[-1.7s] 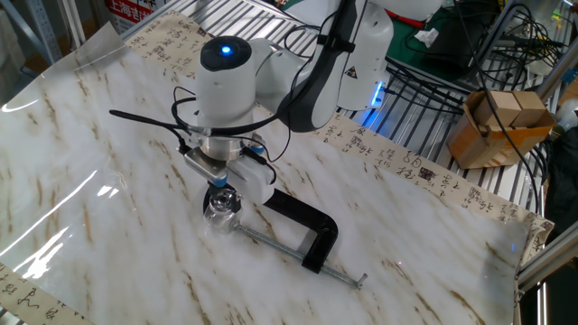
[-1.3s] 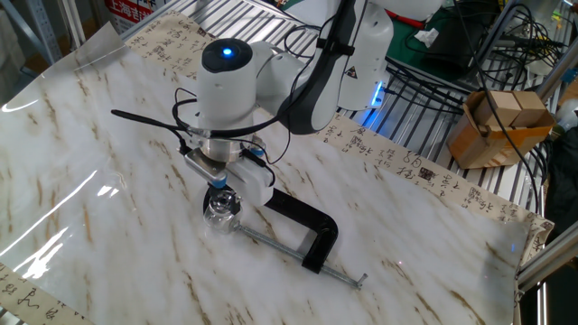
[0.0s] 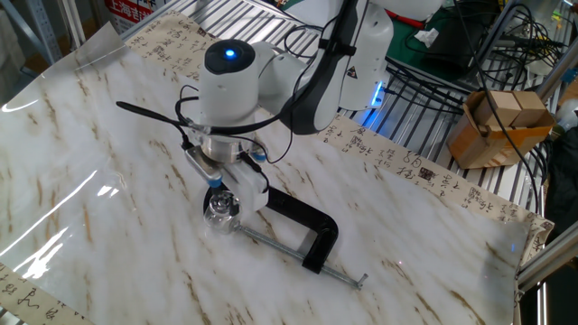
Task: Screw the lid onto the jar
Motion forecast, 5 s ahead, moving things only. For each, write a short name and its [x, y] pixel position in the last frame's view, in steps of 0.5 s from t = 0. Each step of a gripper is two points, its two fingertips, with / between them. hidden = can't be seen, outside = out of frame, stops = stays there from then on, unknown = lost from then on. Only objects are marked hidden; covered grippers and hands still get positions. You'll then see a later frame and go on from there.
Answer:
gripper: [219, 196]/[232, 211] [220, 195]/[231, 212] [222, 195]/[229, 213] [223, 195]/[228, 213] [224, 195]/[227, 213] [225, 195]/[226, 214] [225, 195]/[224, 214] stops

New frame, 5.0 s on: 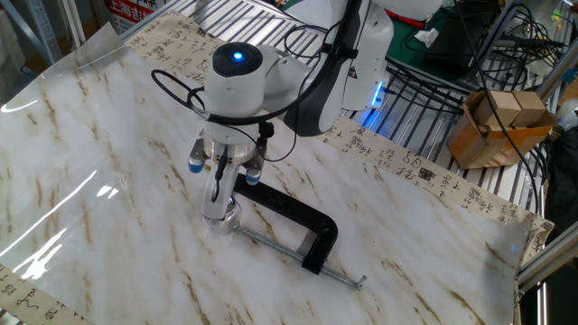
gripper: [227, 197]/[221, 215] [226, 198]/[220, 216] [226, 198]/[220, 216] [226, 198]/[220, 216] [226, 198]/[220, 216] [230, 192]/[218, 224] [230, 189]/[220, 221] [228, 188]/[223, 221] [225, 185]/[228, 219] [221, 184]/[232, 217] [217, 185]/[235, 217]

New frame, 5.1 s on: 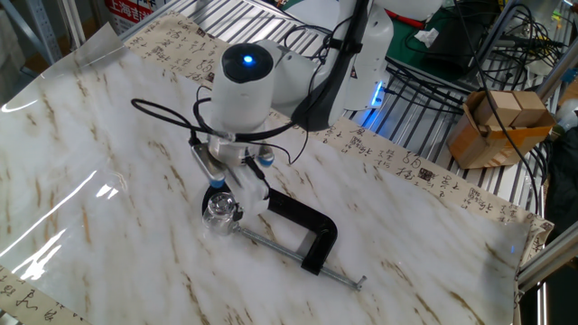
gripper: [217, 185]/[235, 217] [211, 188]/[237, 216] [205, 193]/[238, 216] [201, 196]/[237, 215] [203, 196]/[238, 214] [203, 195]/[239, 213] [204, 195]/[239, 213] [204, 195]/[239, 213] [212, 199]/[234, 210] stops

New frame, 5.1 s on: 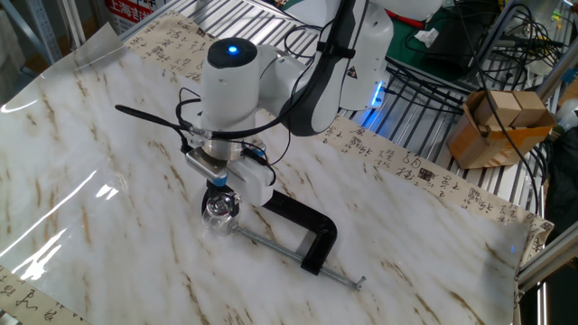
gripper: [214, 199]/[231, 212] [215, 199]/[231, 212] [215, 198]/[232, 211] [217, 197]/[231, 212] [218, 197]/[230, 213] [221, 196]/[227, 214] [222, 196]/[226, 215] stops

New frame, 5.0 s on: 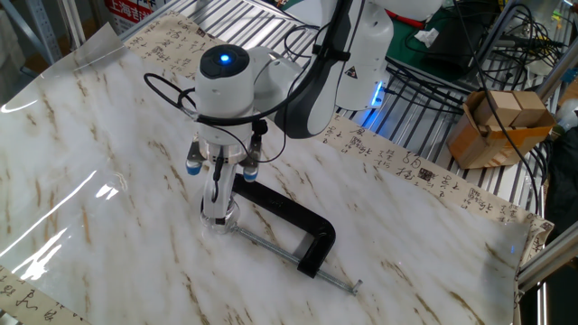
gripper: [226, 196]/[222, 215] [229, 187]/[223, 220] [230, 186]/[225, 219] [226, 185]/[229, 218] [222, 185]/[233, 218] [217, 185]/[235, 216] [211, 187]/[236, 215] [205, 191]/[236, 215] stops

